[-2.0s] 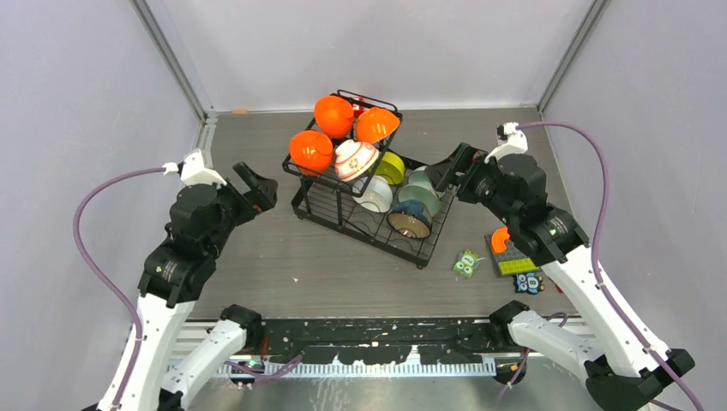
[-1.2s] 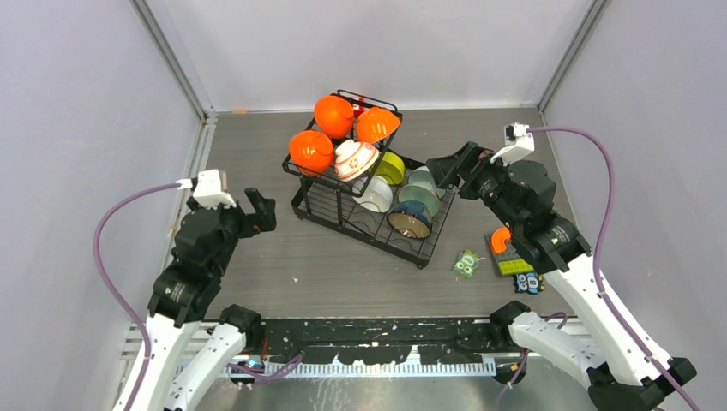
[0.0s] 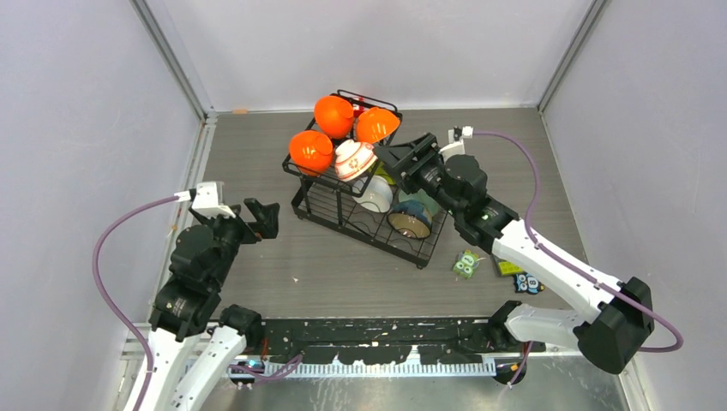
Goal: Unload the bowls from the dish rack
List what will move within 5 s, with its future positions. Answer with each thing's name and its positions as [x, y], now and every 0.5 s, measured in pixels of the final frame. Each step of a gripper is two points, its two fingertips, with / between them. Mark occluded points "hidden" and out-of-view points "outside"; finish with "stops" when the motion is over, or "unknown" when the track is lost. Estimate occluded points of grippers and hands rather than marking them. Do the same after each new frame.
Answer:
robot's right gripper: [375, 150]/[384, 164] [367, 152]/[375, 166] [363, 153]/[369, 163] [363, 157]/[366, 163] [360, 157]/[362, 161] [356, 158]/[356, 158] [354, 162]/[354, 162] [355, 158]/[355, 158] [356, 153]/[356, 153] [349, 143]/[349, 143] [362, 151]/[363, 151]

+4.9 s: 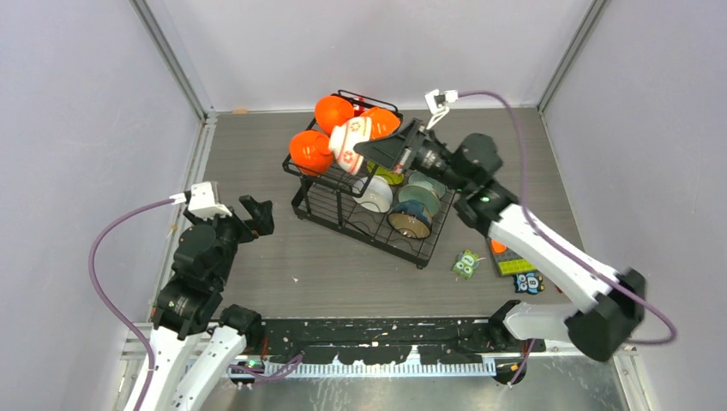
white bowl with orange pattern: [351, 144] [376, 206] [374, 236] [362, 261] [352, 262] [350, 262] [347, 261] [345, 260] [334, 258] [314, 256] [307, 254]
robot's left gripper: [234, 207]/[270, 200] [245, 186]/[278, 178] [260, 197]/[295, 198] [284, 222]/[315, 231] [308, 237]/[335, 251] [316, 246]/[332, 255] [318, 250]/[330, 255] [326, 252]/[327, 253] [314, 253]/[315, 253] [284, 252]/[285, 252] [288, 253]/[290, 253]
robot's right gripper: [356, 147]/[356, 147] [374, 230]/[375, 229] [370, 265]/[370, 264] [364, 288]/[364, 287] [356, 289]/[356, 288] [354, 288]/[354, 287] [351, 286]/[351, 285] [347, 286]/[347, 285] [329, 306]/[335, 259] [346, 233]/[377, 216] [324, 237]/[344, 229]

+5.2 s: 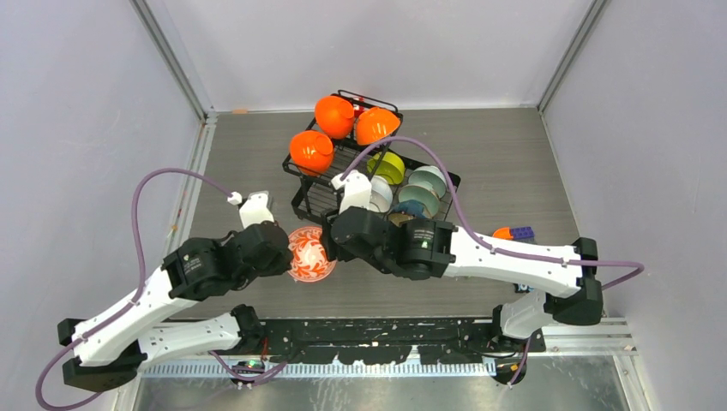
white bowl with orange pattern: [309, 254] [307, 254] [310, 258] [312, 259] [311, 253] [311, 255] [301, 252] [274, 237] [254, 227] [253, 199] [252, 171]
robot's left gripper: [289, 255]/[291, 254] [288, 255]/[289, 255] [282, 256]/[297, 253] [276, 256]/[300, 253] [284, 256]/[297, 255] [289, 256]/[290, 256] [280, 254]/[281, 253] [243, 239]/[245, 239] [225, 242]/[226, 241] [245, 212]/[246, 211] [243, 185]/[244, 183]
robot's right gripper: [323, 239]/[341, 232] [329, 245]/[342, 239] [333, 244]/[333, 243] [336, 247]/[337, 247] [333, 241]/[334, 240] [333, 243]/[334, 243] [321, 246]/[357, 233] [370, 253]/[400, 235] [376, 258]/[405, 237] [395, 266]/[424, 250] [400, 258]/[431, 244]

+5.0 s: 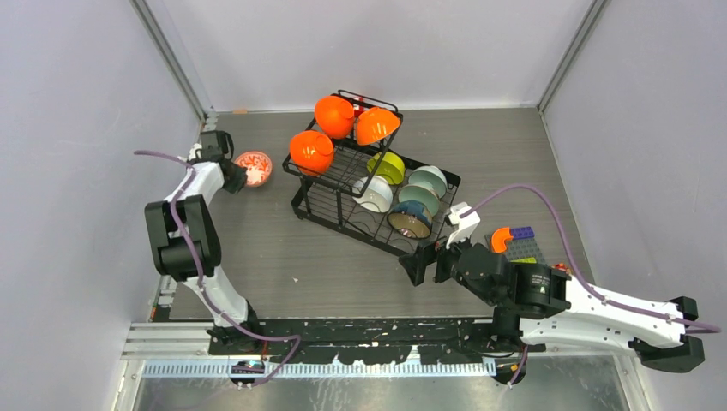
white bowl with orange pattern: [252, 169] [252, 161] [251, 153] stops
robot's left gripper: [243, 185]/[244, 183] [245, 174]/[246, 173] [244, 169]/[245, 167] [241, 170]/[246, 160] [231, 173]/[246, 147] [217, 156]/[245, 131] [252, 184]/[276, 170] [271, 210]/[292, 198] [271, 230]/[293, 216] stops
robot's right gripper: [401, 258]/[432, 244] [408, 258]/[439, 246] [409, 261]/[440, 250] [409, 261]/[441, 250] [414, 256]/[447, 246] [416, 217]/[452, 204] [396, 174]/[433, 174] [408, 116]/[420, 134] [396, 112]/[401, 130] [394, 117]/[399, 136] [393, 121]/[397, 134]

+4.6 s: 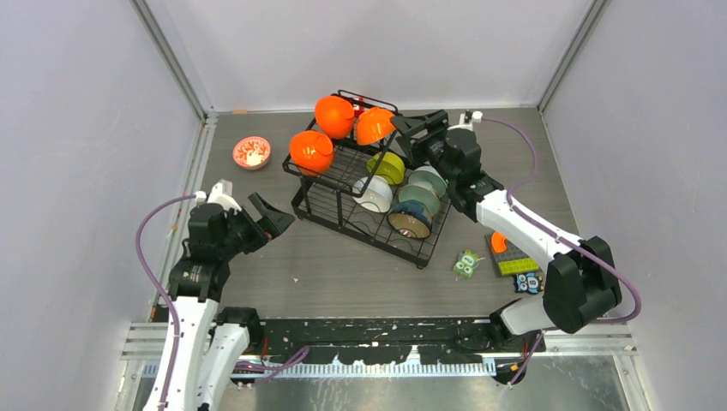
robot's right gripper: [393, 119]/[399, 136] [393, 122]/[396, 135] [391, 124]/[394, 134] [390, 124]/[392, 131] [387, 124]/[389, 130] [385, 123]/[387, 130] [385, 121]/[385, 126] [382, 119]/[382, 122] [376, 117]/[376, 119] [374, 112]/[374, 114] [372, 107]/[372, 108]

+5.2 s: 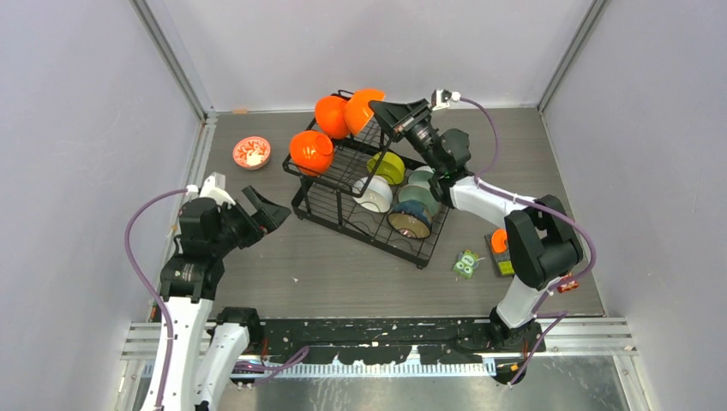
orange bowl with white interior: [365, 110] [360, 106] [365, 113] [384, 171] [393, 214] [383, 234] [377, 250] [377, 250] [374, 251] [370, 254] [367, 258]
robot's left gripper: [266, 225]/[289, 210] [248, 196]/[274, 181] [254, 177]/[280, 165] [275, 150]/[305, 151] [304, 196]/[339, 210] [294, 199]/[330, 216] [335, 216]/[365, 241] [335, 221]/[356, 238] [344, 231]/[357, 243] [352, 239]/[354, 240] [346, 243]/[348, 244]
robot's right gripper: [370, 102]/[370, 104] [364, 98]/[364, 99] [366, 117]/[366, 117] [387, 224]/[389, 221] [384, 242]/[386, 238] [379, 268]/[379, 265] [379, 278]/[379, 275] [378, 280]/[378, 276] [375, 280]/[374, 277] [372, 280]/[372, 277] [366, 297]/[364, 266]

